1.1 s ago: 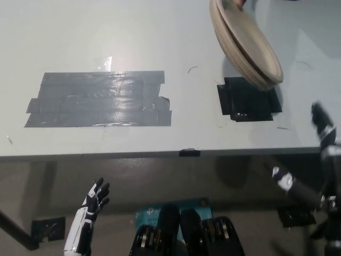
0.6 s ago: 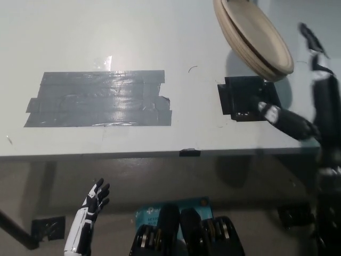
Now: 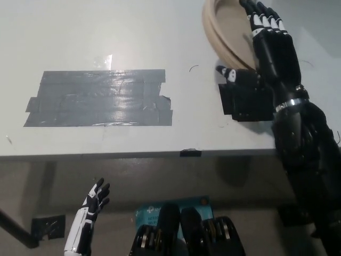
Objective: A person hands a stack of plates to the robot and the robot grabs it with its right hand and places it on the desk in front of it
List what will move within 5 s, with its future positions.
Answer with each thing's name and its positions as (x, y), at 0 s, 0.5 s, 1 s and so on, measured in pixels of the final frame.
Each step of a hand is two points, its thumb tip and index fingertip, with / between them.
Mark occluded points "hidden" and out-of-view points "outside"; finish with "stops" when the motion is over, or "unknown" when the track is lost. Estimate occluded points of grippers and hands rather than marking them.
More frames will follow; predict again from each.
stack of beige paper plates: (242, 25) (244, 25) (241, 22) (239, 47) (248, 51) (268, 26) (278, 32) (263, 73) (258, 80) (255, 80) (255, 80)
left robot hand: (95, 198)/(102, 179) (96, 197)/(103, 178) (96, 196)/(103, 177) (97, 195)/(103, 176) (97, 194)/(103, 175) (97, 193)/(103, 173) (97, 191)/(104, 172) stops
right robot hand: (216, 68)/(241, 1) (207, 61)/(233, 6) (198, 77)/(216, 13) (221, 74)/(227, 44) (245, 69)/(250, 57) (255, 36)/(267, 25) (257, 33)/(269, 21) (250, 82)/(254, 65) (239, 107)/(243, 66) (220, 117)/(223, 56) (206, 120)/(208, 49)
human hand: outside outside outside (227, 20)/(204, 15) (224, 25)/(209, 32) (223, 9)/(218, 30) outside outside outside outside outside

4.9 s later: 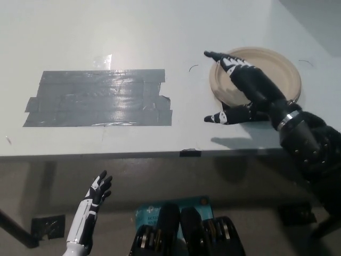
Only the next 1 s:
left robot hand: (99, 190)/(105, 171) (100, 188)/(106, 169) (102, 201)/(108, 182)
right robot hand: (205, 119)/(205, 53) (214, 125)/(223, 36) (237, 224)/(258, 142)

